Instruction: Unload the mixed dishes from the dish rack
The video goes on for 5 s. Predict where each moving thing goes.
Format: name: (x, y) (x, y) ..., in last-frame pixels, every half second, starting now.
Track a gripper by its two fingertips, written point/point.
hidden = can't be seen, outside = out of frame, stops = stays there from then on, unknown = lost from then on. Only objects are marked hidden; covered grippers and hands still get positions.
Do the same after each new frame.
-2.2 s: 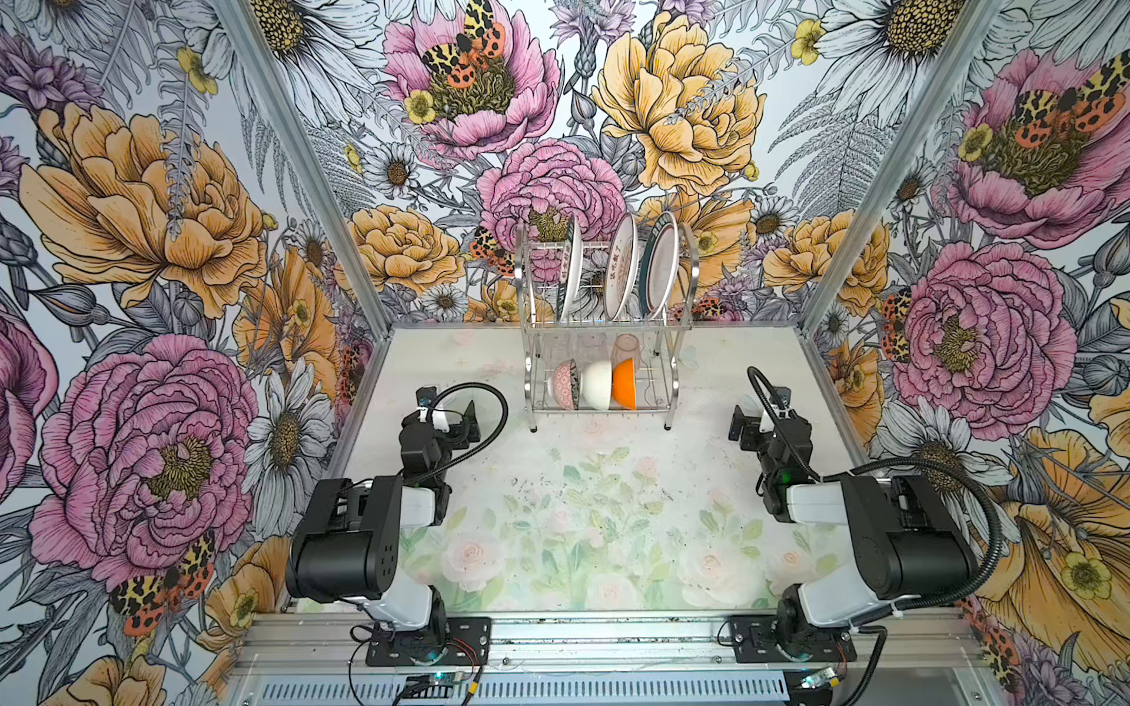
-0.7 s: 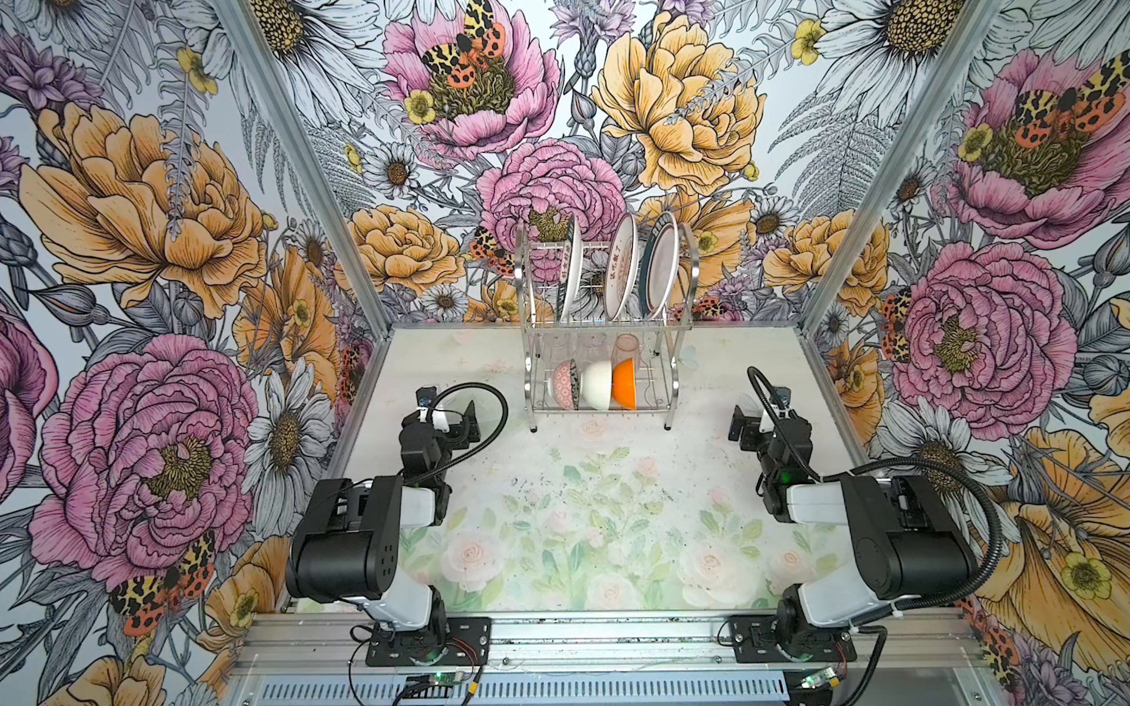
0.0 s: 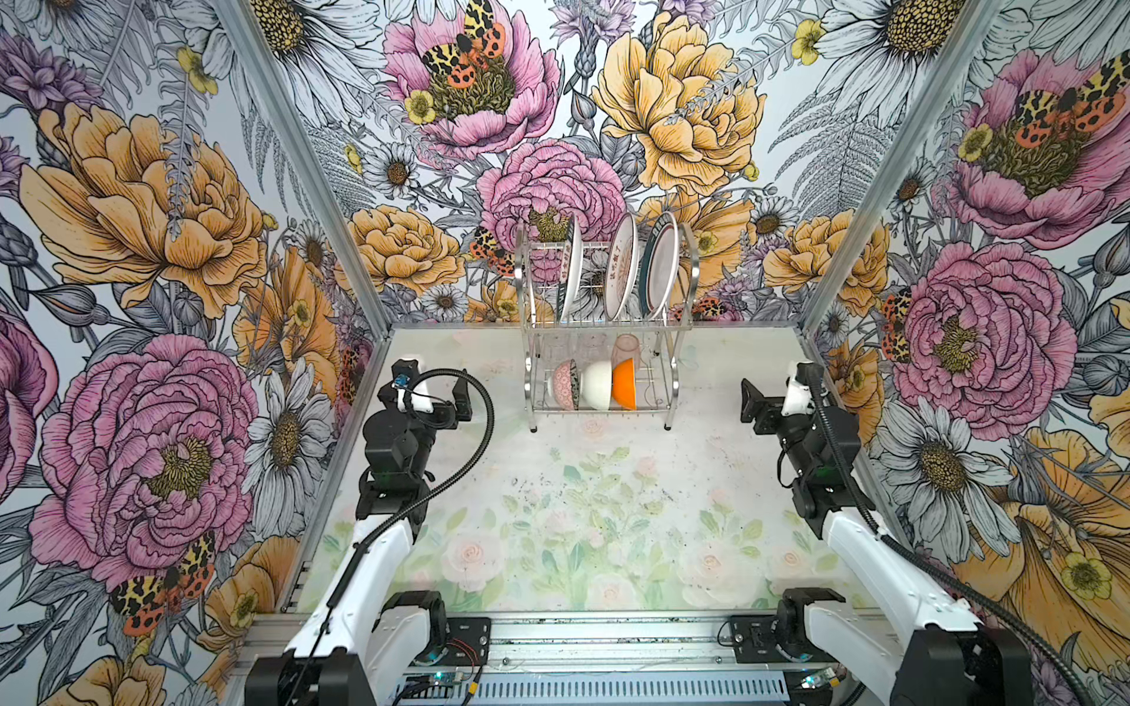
robot's left gripper: (414, 371)/(465, 373) (474, 397)/(519, 417) (506, 415)/(546, 437) (519, 416)/(557, 439) (524, 420)/(562, 443) (526, 423)/(563, 447) (529, 427)/(565, 451) (534, 426)/(570, 452) stops
robot's right gripper: (743, 381)/(785, 381) (687, 403)/(712, 395) (650, 404)/(666, 398) (632, 390)/(645, 386) (626, 386)/(639, 383) (618, 386)/(629, 383) (617, 382)/(625, 380) stops

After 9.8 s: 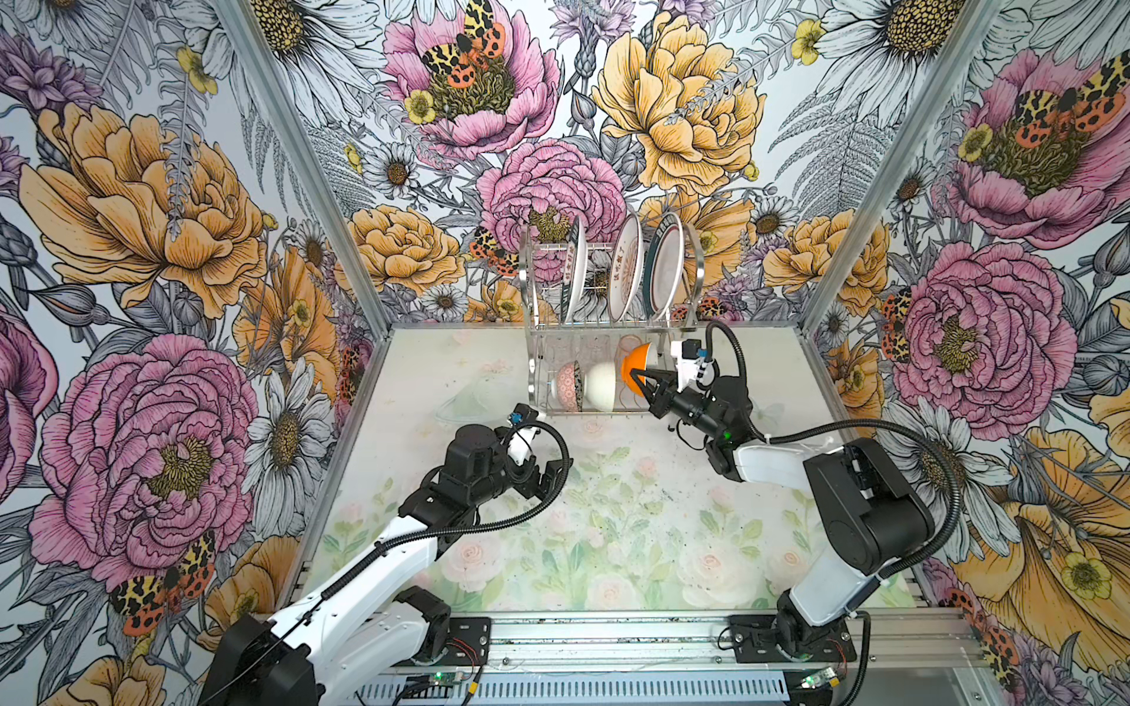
orange bowl with white interior: (636, 369) (620, 394) (579, 439) (564, 463) (558, 470) stops
robot's left gripper: (535, 436)/(571, 462) (495, 415)/(539, 430) (459, 414)/(503, 414) (453, 424)/(498, 420) (440, 426)/(485, 418) (440, 434)/(485, 426) (440, 432)/(484, 425) (439, 418)/(484, 415) (459, 402)/(502, 417) (506, 427)/(540, 453) (507, 426)/(541, 452)
robot's right gripper: (632, 371)/(634, 370) (612, 411)/(615, 408) (572, 467)/(573, 463) (548, 497)/(549, 492) (547, 500)/(548, 496) (544, 502)/(545, 496) (541, 507)/(544, 489) (541, 460)/(552, 435) (622, 410)/(640, 401) (617, 407)/(631, 402) (606, 392)/(618, 389)

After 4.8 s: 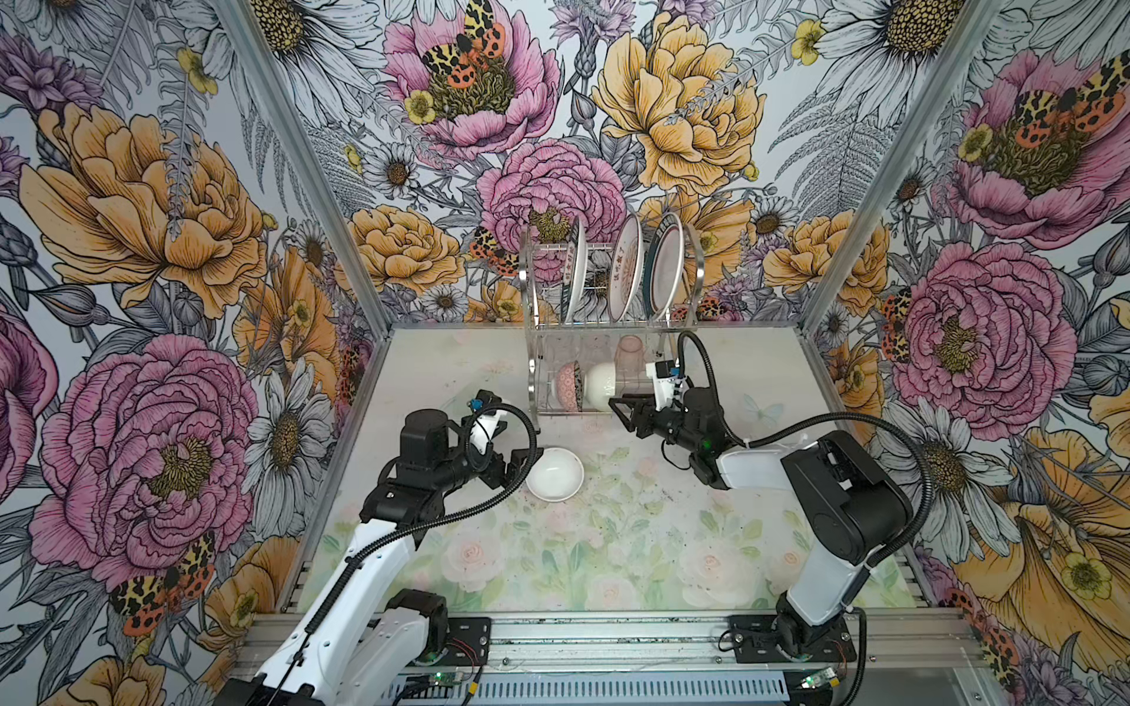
robot's right gripper: (610, 400)/(623, 397) (601, 390)/(612, 387) (596, 386)/(602, 384) (597, 383)/(600, 382) (597, 382)/(599, 382) (597, 380)/(599, 380) (596, 379)/(598, 379) (595, 376)/(596, 376) (592, 374)/(593, 374) (594, 367)/(595, 366) (606, 374)/(607, 374)

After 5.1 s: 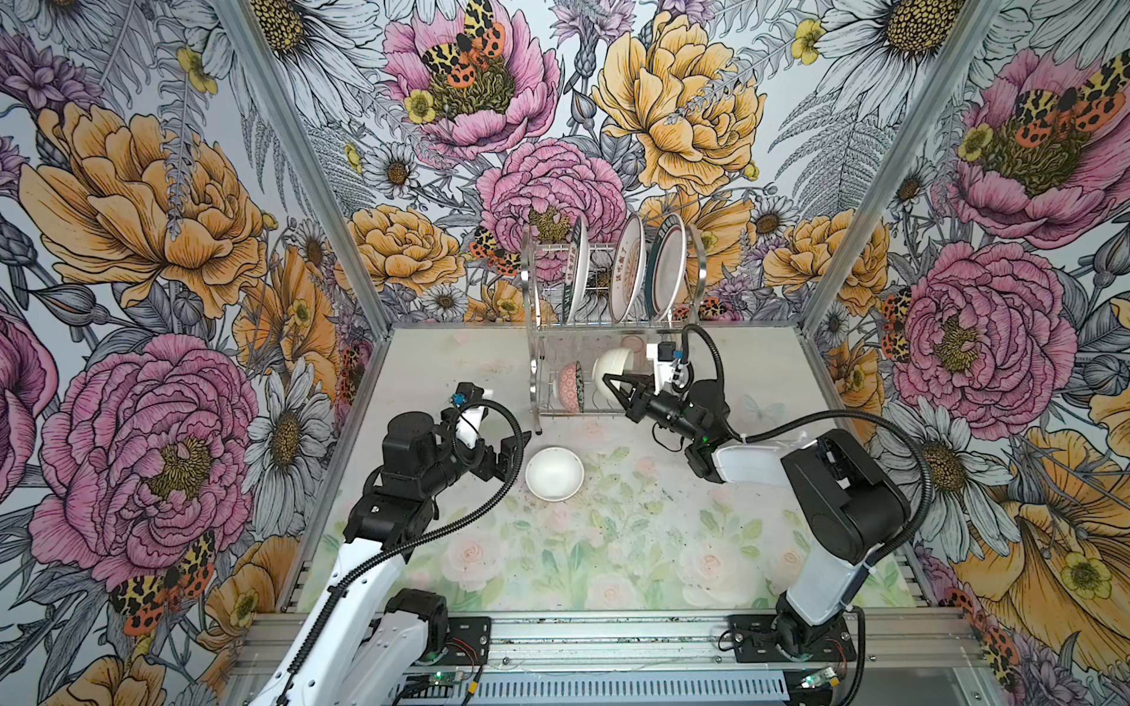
cream bowl: (613, 374) (580, 401) (568, 439) (565, 447) (562, 455) (560, 461) stops
robot's left gripper: (488, 412)/(529, 434) (473, 399)/(517, 414) (449, 412)/(494, 416) (429, 425)/(473, 422) stops
robot's right gripper: (604, 376)/(606, 376) (570, 424)/(572, 420) (553, 473)/(554, 468) (551, 484)/(552, 480) (550, 487)/(551, 483) (549, 491)/(550, 483) (546, 491)/(548, 482) (547, 493)/(548, 488) (550, 491)/(551, 486) (549, 494)/(551, 481) (534, 464)/(542, 445)

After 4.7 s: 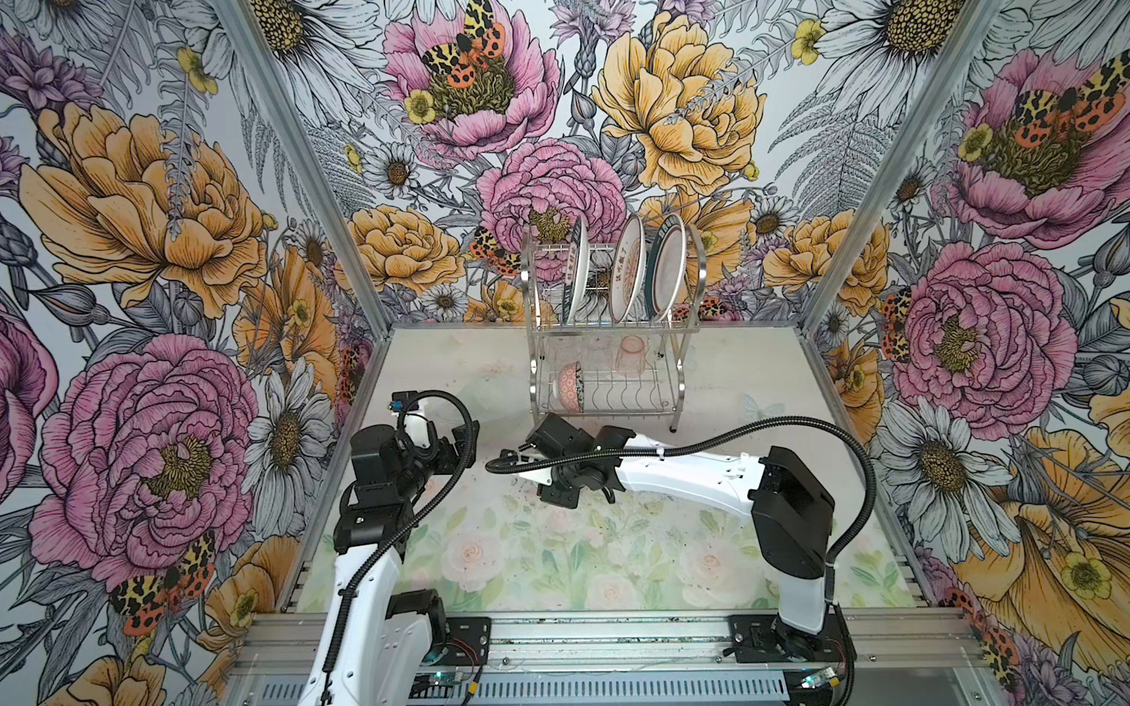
robot's left gripper: (433, 427)/(477, 425) (442, 416)/(484, 421) (470, 415)/(508, 432) (498, 424)/(532, 445) stops
robot's right gripper: (543, 491)/(548, 473) (547, 439)/(557, 421) (583, 401)/(597, 392) (576, 400)/(588, 395) (568, 388)/(578, 384) (565, 386)/(570, 384) (565, 385)/(567, 384) (565, 383)/(566, 383) (566, 382)/(568, 382) (567, 370)/(569, 369) (567, 385)/(568, 384)

